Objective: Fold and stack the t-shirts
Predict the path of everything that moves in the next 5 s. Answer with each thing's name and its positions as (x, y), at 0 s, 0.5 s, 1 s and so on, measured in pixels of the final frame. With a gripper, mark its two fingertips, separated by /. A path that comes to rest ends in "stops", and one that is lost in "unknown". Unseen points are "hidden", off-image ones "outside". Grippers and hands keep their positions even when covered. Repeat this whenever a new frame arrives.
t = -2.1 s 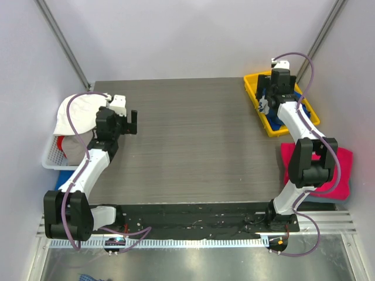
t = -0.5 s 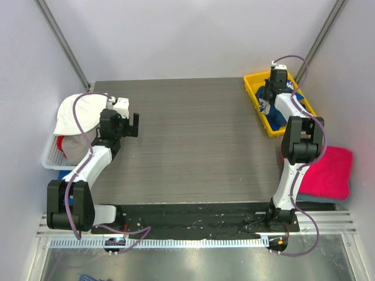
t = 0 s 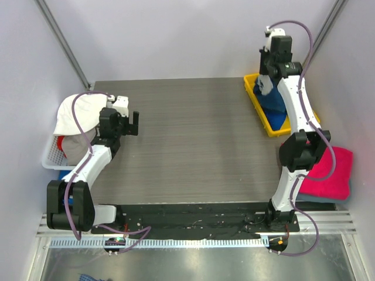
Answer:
dark blue t-shirt with cartoon print: (271, 94) (231, 107) (205, 127) (197, 129) (197, 125) (199, 119) stops
robot's left gripper: (115, 121)/(135, 123) (115, 121)/(135, 123) (115, 119)/(135, 122) (114, 119)/(135, 122) (114, 120)/(134, 123) (120, 122)/(140, 126) (141, 126)/(159, 133) (167, 141)/(181, 150) (179, 137)/(191, 146) stops
robot's right gripper: (262, 67)/(262, 67) (234, 59)/(234, 59) (199, 83)/(199, 83) (188, 94)/(188, 94) (194, 78)/(194, 78) (199, 75)/(203, 71) (203, 96)/(216, 84) (214, 135)/(223, 126) (215, 148)/(222, 142) (212, 153)/(219, 147) (208, 156)/(214, 151)

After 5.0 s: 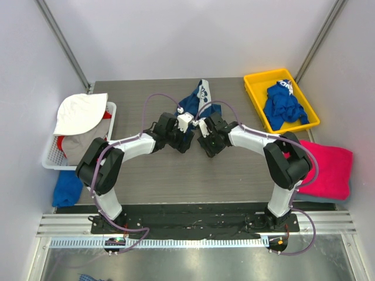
dark blue t-shirt with cartoon print: (199, 116) (199, 116) (199, 116) (199, 116) (199, 116) (199, 116) (200, 115) (200, 115) (200, 115) (200, 115) (210, 115)
robot's left gripper: (178, 138)/(190, 147) (177, 138)/(189, 147) (178, 136)/(190, 146) (179, 136)/(190, 145) (178, 136)/(190, 145) (178, 138)/(189, 147) (178, 138)/(189, 148) (177, 138)/(189, 148) (179, 141)/(190, 149) (188, 142)/(188, 142) (164, 106)/(164, 106)
robot's right gripper: (209, 155)/(215, 150) (207, 153)/(213, 148) (208, 149)/(214, 145) (210, 146)/(215, 141) (212, 144)/(217, 139) (214, 140)/(219, 135) (219, 139)/(224, 134) (221, 139)/(221, 139) (221, 139)/(221, 139) (223, 139)/(223, 139) (237, 106)/(237, 106)

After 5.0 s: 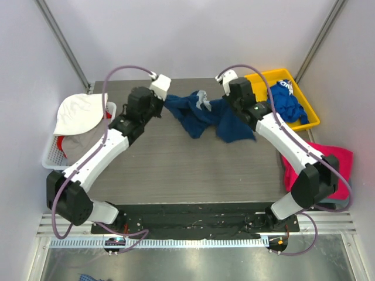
dark blue t-shirt with cartoon print: (211, 115) (194, 124) (195, 127) (193, 132) stops
robot's left gripper: (162, 101)/(162, 101) (143, 77)/(143, 77) (143, 93)/(143, 93) (147, 99)/(147, 99) (148, 103)/(148, 103) (148, 105)/(148, 105) (149, 106)/(149, 107) stops
robot's right gripper: (238, 102)/(238, 102) (253, 81)/(253, 81) (245, 110)/(245, 110) (233, 119)/(233, 119) (237, 103)/(237, 103) (236, 101)/(244, 96) (240, 115)/(249, 109) (249, 125)/(256, 121) (247, 129)/(254, 125) (249, 130)/(256, 126) (249, 132)/(256, 127)

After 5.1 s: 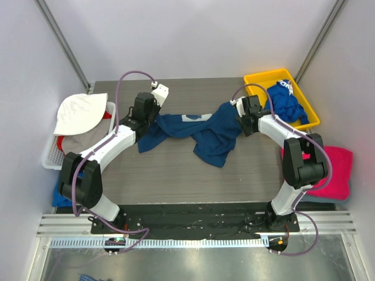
dark blue t-shirt with cartoon print: (195, 132) (195, 132) (195, 132) (195, 131) (196, 126) (195, 118) (202, 106) (213, 95) (206, 87) (199, 79) (199, 73)
robot's left gripper: (150, 109)/(150, 109) (150, 109)/(150, 109) (150, 110)/(151, 110) (150, 110)/(151, 110) (140, 84)/(141, 84) (129, 79)/(130, 79) (112, 59)/(112, 59) (112, 68)/(112, 68) (100, 53)/(100, 53) (112, 39)/(113, 39) (103, 46)/(104, 46)
robot's right gripper: (249, 132)/(256, 128) (246, 137)/(254, 132) (246, 133)/(251, 129) (250, 130)/(250, 130) (260, 92)/(260, 92) (265, 91)/(265, 91) (290, 44)/(290, 44) (309, 26)/(309, 26) (328, 22)/(328, 22) (272, 29)/(272, 29) (292, 17)/(292, 17)

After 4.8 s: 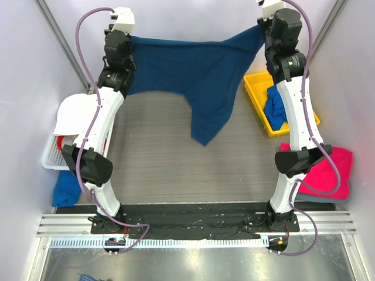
dark blue t-shirt with cartoon print: (195, 76) (202, 70) (202, 128) (200, 132) (197, 143) (194, 151) (193, 152) (193, 152) (193, 151) (193, 150) (193, 148)
robot's left gripper: (110, 36)/(110, 36) (97, 63)/(97, 63) (122, 117)/(122, 117) (130, 132)/(130, 133) (123, 157)/(123, 157) (116, 173)/(121, 181) (117, 148)/(132, 163) (135, 112)/(151, 122) (135, 114)/(150, 125) (135, 109)/(149, 121) (135, 101)/(147, 113)
robot's right gripper: (278, 21)/(278, 21) (299, 40)/(299, 40) (265, 123)/(265, 123) (256, 147)/(256, 147) (264, 177)/(264, 177) (265, 186)/(270, 178) (257, 165)/(267, 155) (239, 119)/(254, 110) (234, 114)/(249, 106) (233, 111)/(247, 103) (233, 104)/(247, 95)

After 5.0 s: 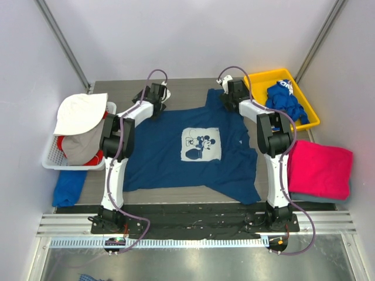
dark blue t-shirt with cartoon print: (193, 149) (194, 142) (193, 141) (193, 141) (193, 141) (194, 140) (194, 137) stops
robot's left gripper: (135, 102)/(147, 115) (134, 94)/(146, 105) (133, 94)/(145, 105) (131, 91)/(145, 102) (131, 87)/(145, 97) (131, 89)/(146, 99) (131, 93)/(144, 104) (130, 93)/(143, 104) (131, 94)/(144, 105) (133, 99)/(148, 111) (135, 106)/(148, 119)
robot's right gripper: (233, 105)/(247, 96) (233, 101)/(247, 92) (233, 101)/(247, 92) (233, 92)/(249, 84) (228, 90)/(242, 82) (226, 90)/(239, 81) (228, 87)/(240, 77) (235, 86)/(247, 76) (235, 88)/(248, 78) (234, 104)/(248, 92) (231, 164)/(240, 148)

